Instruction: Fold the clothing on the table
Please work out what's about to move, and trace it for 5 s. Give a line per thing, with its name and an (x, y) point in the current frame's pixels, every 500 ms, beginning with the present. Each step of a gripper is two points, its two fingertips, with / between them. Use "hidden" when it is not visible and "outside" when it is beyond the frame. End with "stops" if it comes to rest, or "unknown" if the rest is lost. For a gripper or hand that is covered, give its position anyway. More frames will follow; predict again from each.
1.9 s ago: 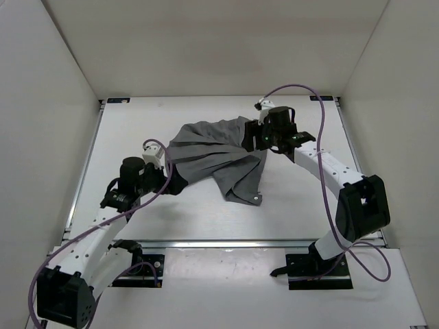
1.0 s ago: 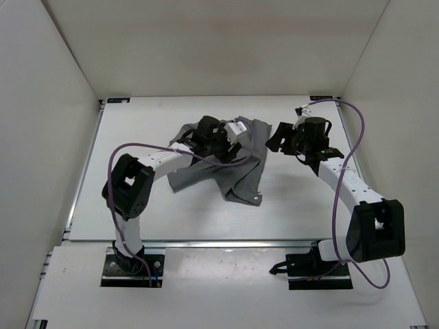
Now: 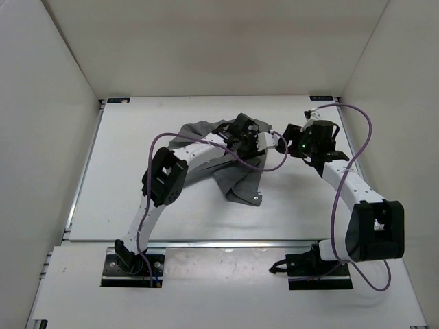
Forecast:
grey pleated skirt: (221, 155) (217, 156) (216, 159) (213, 167) (210, 169) (209, 171) (212, 173) (215, 134) (218, 101) (210, 168) (207, 175)
robot's left gripper: (252, 148)/(254, 157) (246, 156)/(246, 156) (208, 147)/(208, 147) (193, 168)/(193, 168) (191, 178)/(191, 178) (190, 179)/(190, 179) (184, 174)/(184, 174) (178, 112)/(178, 112) (174, 91)/(174, 91) (183, 190)/(183, 190) (172, 188)/(172, 188)
robot's right gripper: (274, 144)/(285, 146) (287, 139)/(298, 142) (247, 186)/(258, 186) (245, 199)/(257, 199) (243, 205)/(257, 203) (250, 208)/(251, 208) (254, 198)/(254, 197) (258, 112)/(258, 112) (275, 93)/(276, 93) (261, 202)/(262, 202) (257, 194)/(258, 194)

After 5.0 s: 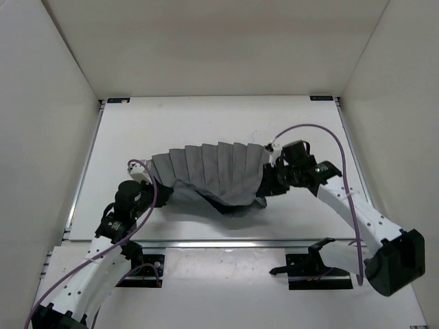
grey pleated skirt: (207, 175) (204, 161) (205, 155) (206, 152) (208, 155) (223, 176) (221, 181) (218, 181) (218, 180) (208, 141) (202, 131)
robot's left gripper: (172, 188)/(172, 188) (154, 167)/(154, 167) (160, 144)/(161, 143) (162, 146)/(163, 146) (161, 149)/(162, 149) (169, 163)/(170, 163) (168, 171)/(169, 170) (168, 171)/(168, 171) (168, 172)/(169, 172) (161, 154)/(162, 153) (152, 126)/(153, 126)
robot's right gripper: (257, 194)/(258, 194) (240, 128)/(245, 128) (237, 132)/(242, 131) (227, 134)/(232, 132) (229, 133)/(229, 133) (257, 162)/(257, 162) (245, 167)/(249, 166) (241, 171)/(245, 171) (236, 171)/(239, 171) (236, 136)/(236, 136) (248, 120)/(248, 120)

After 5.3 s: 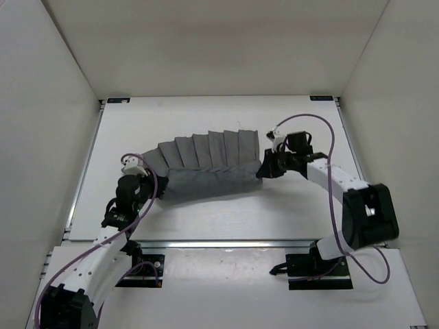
grey pleated skirt: (206, 165) (203, 177) (213, 172) (213, 164) (211, 160) (211, 160) (211, 160) (221, 160) (235, 158) (224, 160) (211, 162)
robot's left gripper: (166, 178)/(166, 178) (163, 187)/(164, 187) (159, 165)/(160, 165) (164, 136)/(165, 135) (160, 130)/(167, 125) (157, 163)/(165, 159) (158, 178)/(168, 172) (167, 174)/(167, 174) (195, 178)/(195, 178) (200, 181)/(200, 181) (199, 183)/(199, 183)
robot's right gripper: (256, 174)/(256, 174) (255, 191)/(255, 191) (259, 158)/(259, 158) (257, 141)/(257, 141) (253, 134)/(259, 134) (264, 177)/(273, 180) (258, 181)/(268, 186) (254, 185)/(259, 188) (280, 169)/(280, 169) (225, 147)/(225, 147) (194, 178)/(194, 178)

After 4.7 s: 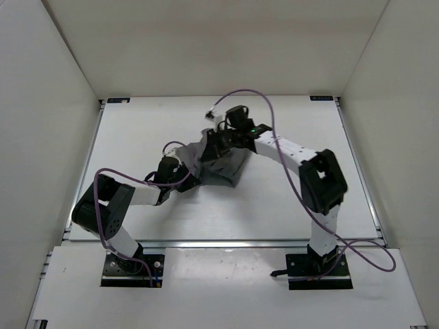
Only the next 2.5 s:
robot's left gripper: (199, 182)/(199, 182) (195, 185)/(198, 183) (179, 171)/(186, 168) (165, 177)/(171, 173) (161, 179)/(168, 175) (165, 180)/(180, 175)
robot's right gripper: (202, 160)/(202, 160) (194, 179)/(195, 179) (205, 161)/(210, 154) (207, 164)/(207, 164) (191, 180)/(191, 180) (207, 149)/(207, 149)

